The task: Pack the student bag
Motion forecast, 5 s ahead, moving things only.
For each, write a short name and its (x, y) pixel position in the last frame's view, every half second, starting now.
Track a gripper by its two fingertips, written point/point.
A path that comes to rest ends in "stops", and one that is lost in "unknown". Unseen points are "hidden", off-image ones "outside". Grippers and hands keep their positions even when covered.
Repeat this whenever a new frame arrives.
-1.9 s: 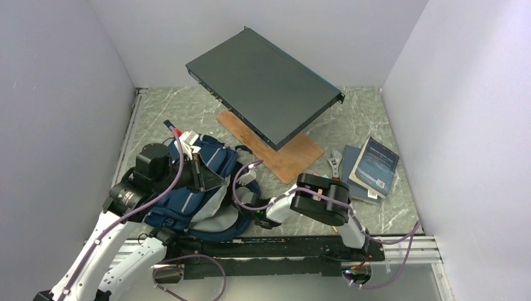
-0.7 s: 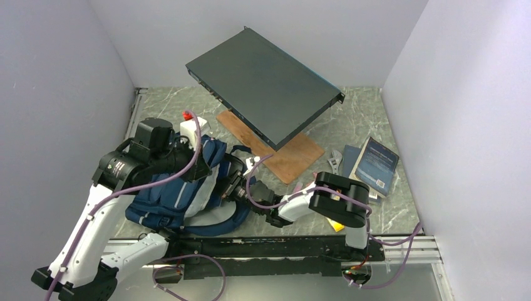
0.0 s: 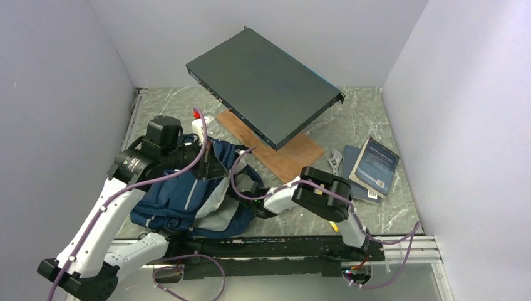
navy blue backpack: (196, 187) (195, 185) (195, 184) (193, 182) (190, 181) stops
blue paperback with white text: (374, 166) (374, 166) (374, 166) (374, 166) (374, 166) (374, 166) (374, 165) (374, 165) (375, 159) (367, 151) (344, 150)
robot's left gripper: (228, 175)/(228, 175) (216, 177)/(216, 177) (213, 177)/(213, 177) (211, 176)/(211, 176) (209, 176)/(209, 176) (210, 177)/(210, 177) (211, 177)/(211, 177) (210, 177)/(210, 177) (210, 177)/(210, 177) (210, 177)/(210, 177) (213, 180)/(214, 180)
robot's right gripper: (195, 180)/(196, 180) (200, 184)/(212, 189) (218, 195)/(235, 196) (287, 179)/(308, 182) (337, 168)/(356, 183) (388, 178)/(393, 201) (388, 180)/(387, 199) (384, 180)/(383, 191) (385, 183)/(385, 183) (381, 155)/(382, 156) (364, 151)/(364, 152)

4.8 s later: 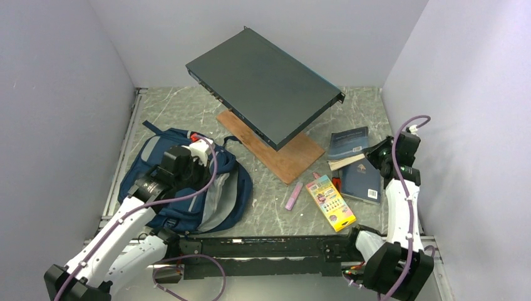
blue paperback with white text: (348, 147) (334, 155) (280, 182) (272, 186) (265, 190) (259, 197) (255, 202) (254, 189) (262, 187) (284, 201) (274, 203)
robot's left gripper: (212, 178)/(212, 178) (206, 175)/(225, 184) (221, 184)/(230, 181) (226, 184)/(229, 178) (217, 160)/(231, 173) (238, 182)/(238, 200) (235, 201)/(234, 204) (234, 191)/(233, 192) (218, 186)/(231, 186) (225, 203)/(240, 208) (223, 195)/(223, 195)
robot's right gripper: (366, 151)/(367, 152) (347, 158)/(348, 158) (308, 176)/(308, 177) (295, 175)/(295, 175) (295, 178)/(295, 179) (297, 181)/(297, 181) (295, 181)/(294, 180) (288, 204)/(281, 198) (278, 198)/(279, 198) (298, 212)/(300, 212) (292, 213)/(294, 213)

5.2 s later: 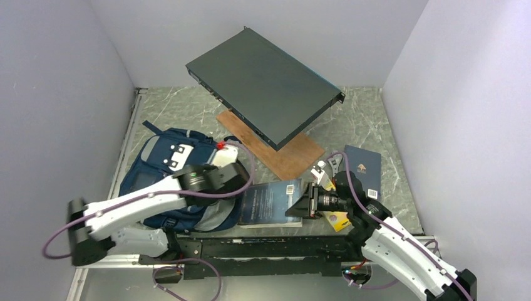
blue paperback with white text: (270, 204) (258, 197) (246, 191) (237, 190) (222, 191) (216, 194) (210, 195) hidden hidden hidden hidden
robot's left gripper: (216, 187)/(216, 187) (202, 182)/(202, 182) (211, 185)/(211, 185) (213, 186)/(213, 186) (215, 187)/(215, 187) (212, 187)/(212, 187) (212, 189)/(212, 189) (207, 188)/(207, 188) (211, 188)/(211, 188) stops
robot's right gripper: (286, 213)/(287, 214) (266, 204)/(266, 205) (249, 200)/(250, 201) (239, 200)/(241, 201) (221, 198)/(223, 198) (217, 202)/(231, 204) (210, 202)/(214, 202) (205, 201)/(215, 200) (194, 197)/(199, 196) (208, 198)/(216, 197) (209, 196)/(217, 194)

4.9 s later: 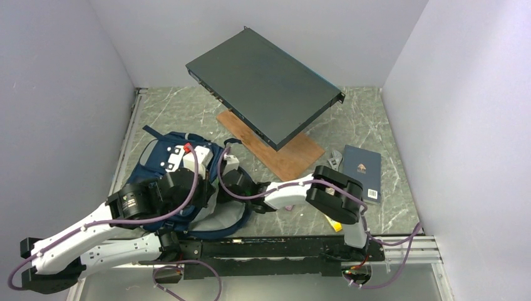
navy book with gold emblem: (361, 174) (361, 174) (361, 174) (361, 174) (360, 173) (358, 168) (355, 159) stops
robot's left gripper: (214, 189)/(214, 189) (209, 189)/(209, 189) (211, 187)/(211, 187) (212, 182)/(212, 182) (205, 180)/(217, 186) (207, 183)/(222, 192) (216, 186)/(232, 195) (203, 178)/(224, 192) stops
robot's right gripper: (204, 195)/(210, 193) (253, 190)/(267, 186) (306, 179)/(325, 183) (357, 167)/(370, 185) (377, 177)/(385, 197) (360, 166)/(369, 182) (356, 163)/(365, 179) (354, 172)/(358, 187) (358, 168)/(363, 182) (357, 143)/(373, 160) (354, 135)/(371, 150)

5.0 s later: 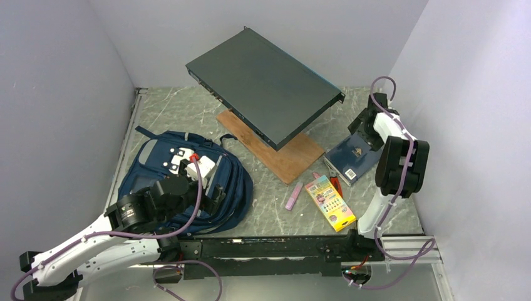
navy book with gold emblem: (354, 157) (354, 157) (354, 157) (355, 168) (355, 168) (356, 168) (356, 168) (356, 166) (370, 153) (377, 131) (373, 70)
robot's right gripper: (354, 134)/(370, 148) (356, 127)/(372, 140) (354, 134)/(371, 143) (336, 133)/(351, 145) (376, 162)/(387, 182) (364, 178)/(365, 196) (357, 178)/(356, 192) (352, 184)/(351, 187) (371, 168)/(371, 171) (370, 151)/(372, 154) (384, 91)/(386, 93)

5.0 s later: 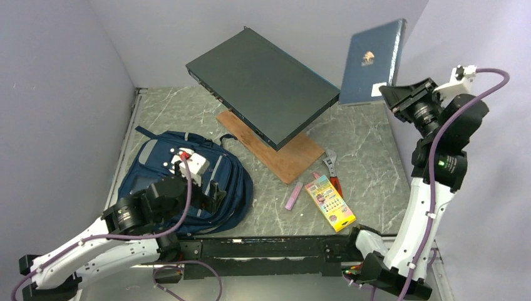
navy book with gold emblem: (372, 63) (231, 85) (185, 134) (192, 131) (188, 146) (184, 157) (184, 160) (189, 161) (204, 165) (235, 185) (266, 205)
robot's left gripper: (203, 180)/(225, 192) (198, 178)/(210, 182) (198, 177)/(197, 179) (191, 174)/(188, 178) (189, 170)/(185, 176) (181, 167)/(180, 166) (181, 167)/(179, 165) (185, 164)/(183, 163) (203, 178)/(200, 170) (184, 205)/(194, 197) (194, 192)/(218, 190)
robot's right gripper: (383, 87)/(385, 89) (270, 94)/(270, 96) (227, 137)/(226, 139) (235, 134)/(234, 135) (233, 147)/(232, 148) (223, 162)/(222, 162) (215, 170)/(216, 170) (200, 182)/(202, 183) (220, 183)/(222, 182) (270, 195)/(273, 192) (285, 237)/(287, 233)

